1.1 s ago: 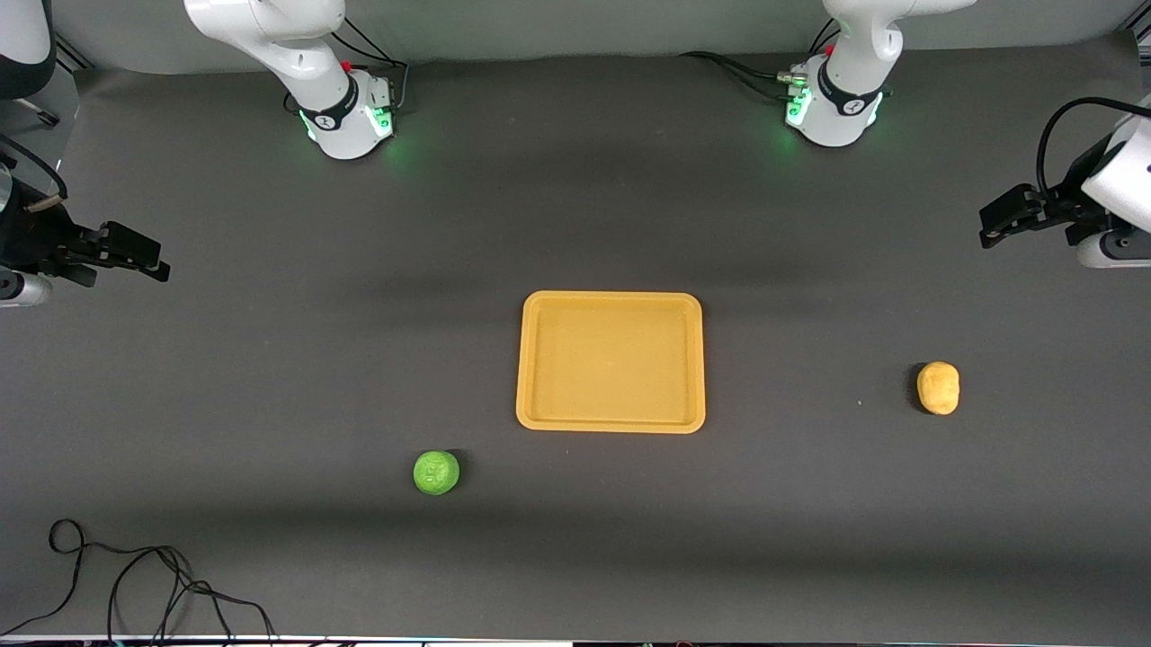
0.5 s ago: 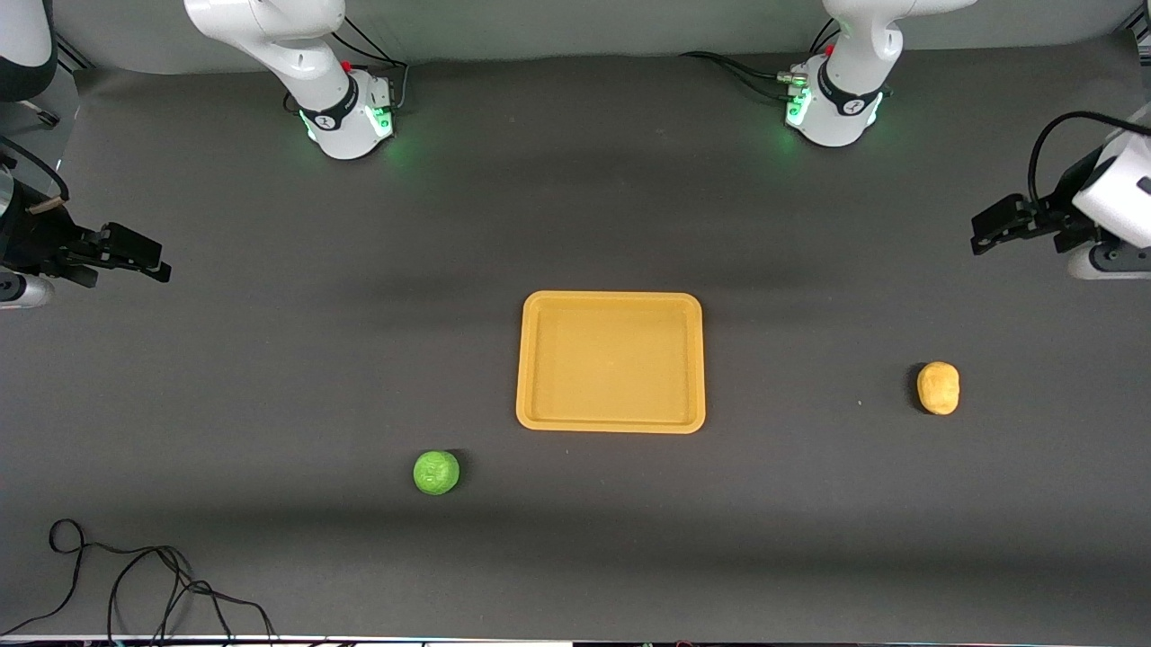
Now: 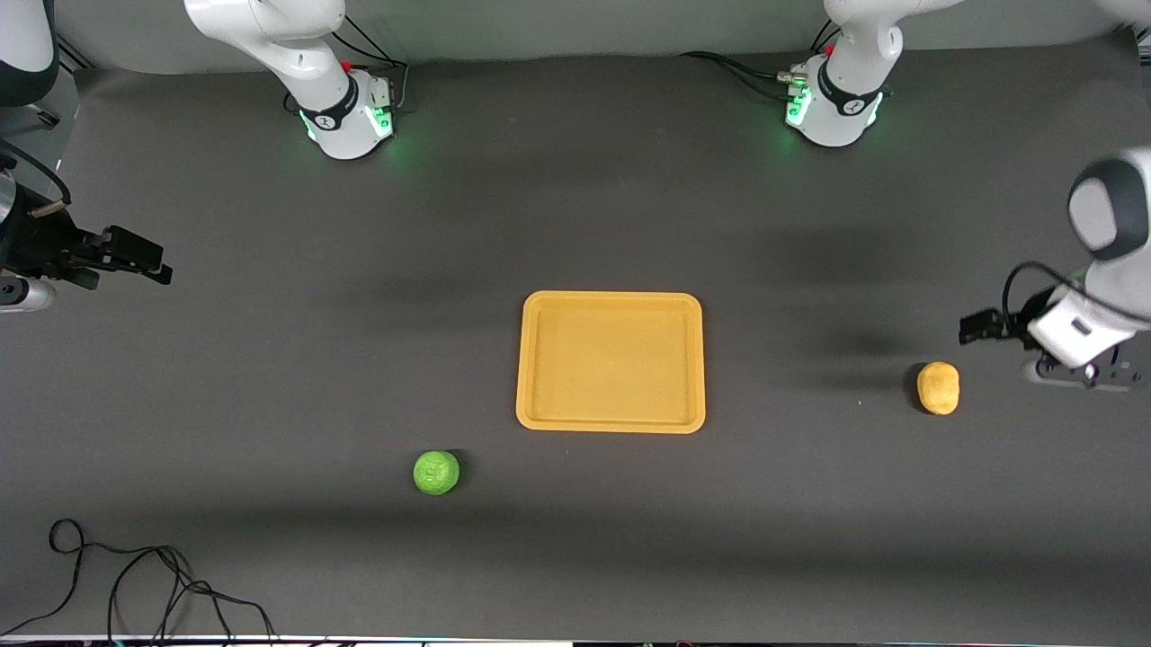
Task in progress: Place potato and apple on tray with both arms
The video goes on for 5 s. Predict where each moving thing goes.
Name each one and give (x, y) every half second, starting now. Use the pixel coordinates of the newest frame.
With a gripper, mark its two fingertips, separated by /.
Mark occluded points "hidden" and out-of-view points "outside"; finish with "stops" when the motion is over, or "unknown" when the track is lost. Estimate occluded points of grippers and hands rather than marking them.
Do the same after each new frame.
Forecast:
yellow potato: (937, 388) (937, 388) (945, 382) (952, 376) (915, 379) (770, 385) hidden hidden (658, 371) (671, 379) (671, 379)
green apple: (435, 473) (435, 473) (435, 473) (435, 473) (435, 473) (435, 473) (435, 473) (435, 473) (435, 473) (432, 475) (397, 456)
robot's left gripper: (965, 339)/(1024, 344) (927, 364)/(977, 374) (924, 370)/(966, 380) (939, 364)/(968, 371) (894, 371)/(926, 370) (747, 378)/(778, 373) (649, 366)/(678, 361) (639, 359)/(679, 354) (724, 368)/(777, 360) (867, 354)/(929, 348) (936, 324)/(1007, 327)
robot's right gripper: (100, 283)/(167, 278) (100, 283)/(167, 279) (117, 291)/(184, 285) (194, 309)/(261, 302) (253, 339)/(321, 331) (307, 375)/(373, 366) (352, 414)/(411, 408) (384, 458)/(437, 452) (408, 474)/(456, 470) (416, 479)/(453, 476) (368, 453)/(413, 448)

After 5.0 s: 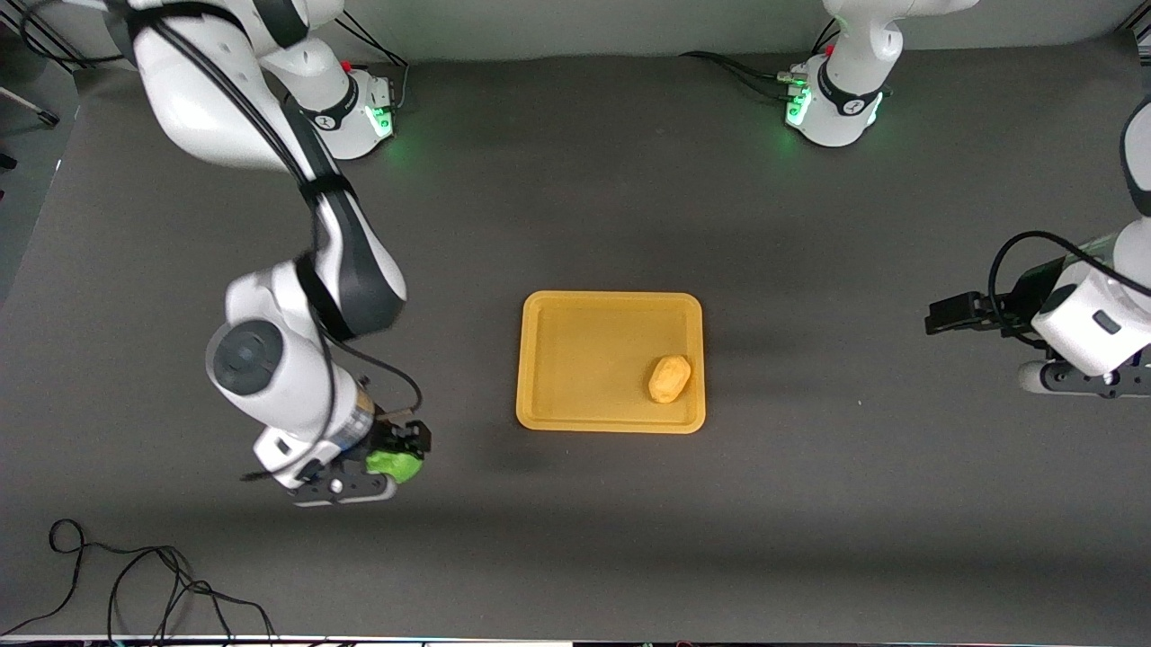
green apple: (396, 460) (425, 380) (562, 306) (591, 324) (595, 361) (591, 373) stops
robot's left gripper: (934, 325)/(1004, 328) (967, 305)/(1048, 313) (991, 295)/(1076, 302) (1009, 299)/(1092, 302) (989, 299)/(1067, 304) (984, 300)/(1062, 305) (983, 302)/(1059, 307) (981, 304)/(1057, 310) (982, 317)/(1057, 322) stops
robot's right gripper: (372, 456)/(416, 452) (380, 379)/(429, 377) (538, 300)/(585, 302) (573, 329)/(614, 333) (581, 363)/(617, 365) (569, 376)/(612, 379) (566, 359)/(618, 366) (501, 282)/(566, 292) (355, 265)/(427, 272) (151, 275)/(222, 278) (84, 282)/(154, 283)

